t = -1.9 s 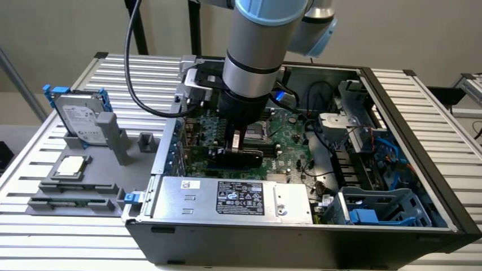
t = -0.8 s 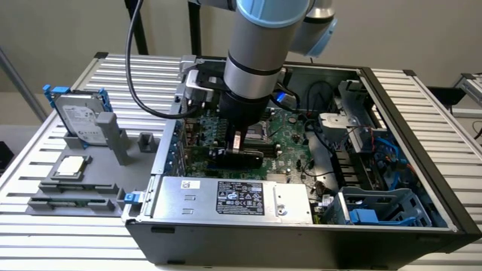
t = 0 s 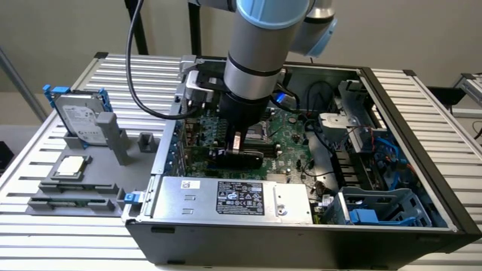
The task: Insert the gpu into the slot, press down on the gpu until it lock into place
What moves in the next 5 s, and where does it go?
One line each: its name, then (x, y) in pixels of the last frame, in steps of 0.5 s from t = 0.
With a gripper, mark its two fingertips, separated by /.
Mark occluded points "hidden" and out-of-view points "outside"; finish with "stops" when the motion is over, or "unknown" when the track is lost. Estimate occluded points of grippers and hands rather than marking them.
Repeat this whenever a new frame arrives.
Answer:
gripper: (230, 149)/(230, 156) (231, 143)/(230, 153) (231, 136)/(230, 145) (229, 136)/(228, 140) (224, 138)/(224, 138) (223, 140)/(223, 141) (223, 142)/(223, 142) (222, 143)/(222, 143) (222, 144)/(222, 144) (222, 144)/(222, 144) (221, 139)/(221, 140)

